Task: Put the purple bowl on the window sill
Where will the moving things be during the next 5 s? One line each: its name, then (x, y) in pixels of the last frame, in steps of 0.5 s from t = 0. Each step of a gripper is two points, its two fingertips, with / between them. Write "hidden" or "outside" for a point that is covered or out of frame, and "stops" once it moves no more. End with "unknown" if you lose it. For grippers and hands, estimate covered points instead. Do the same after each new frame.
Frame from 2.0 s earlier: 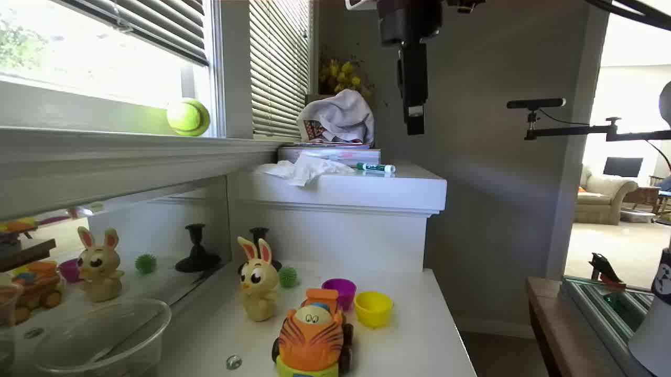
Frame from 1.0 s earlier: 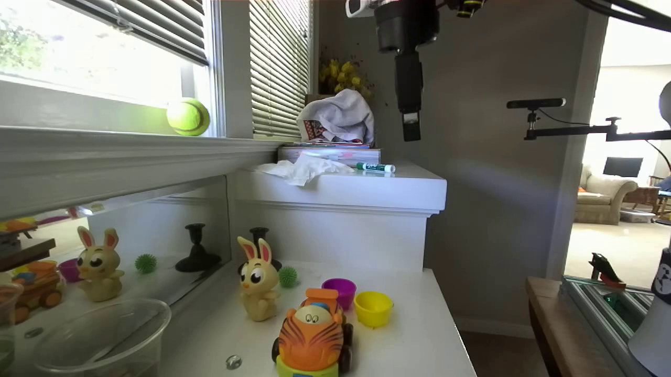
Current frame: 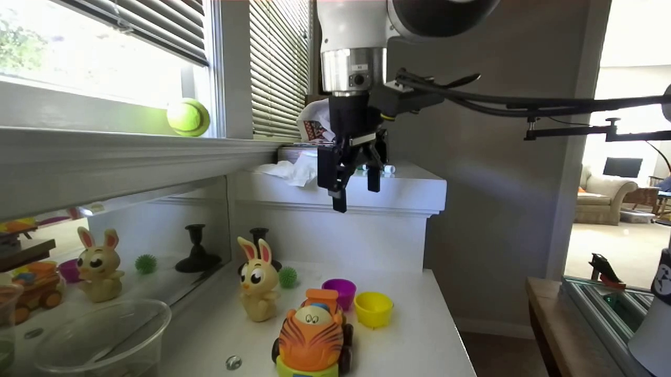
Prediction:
purple bowl: (339, 294) (339, 294) (339, 294) (339, 294) (339, 294) (339, 294) (339, 294) (338, 294) (334, 274) (314, 221) (284, 153)
orange tiger toy car: (312, 336) (312, 336) (312, 336) (312, 336) (312, 336) (312, 336) (312, 336) (312, 337) (309, 346) (307, 352) (306, 353)
gripper: (372, 190)/(341, 209) (360, 219)/(324, 235) (354, 226)/(317, 239) (356, 242)/(319, 256) (363, 267)/(327, 283) (366, 276)/(331, 293) (361, 280)/(328, 297) (352, 287)/(330, 299) (343, 275)/(323, 289) (342, 209)/(323, 221) (300, 145)/(280, 147)

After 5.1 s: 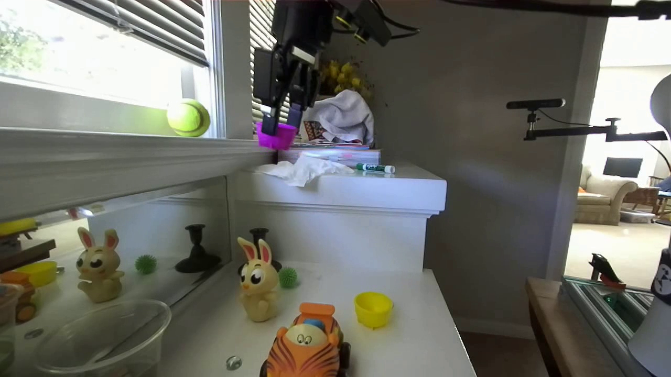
purple bowl: (276, 135) (234, 119) (195, 115) (172, 120) (162, 120) stops
gripper: (290, 132)/(269, 133) (251, 113)/(228, 112) (210, 110)/(184, 109) (191, 119)/(164, 119) (180, 118)/(152, 117) (182, 117)/(143, 117) (184, 118)/(139, 117) (197, 95)/(150, 90) (230, 99)/(186, 97) (258, 65)/(213, 50) (305, 19)/outside

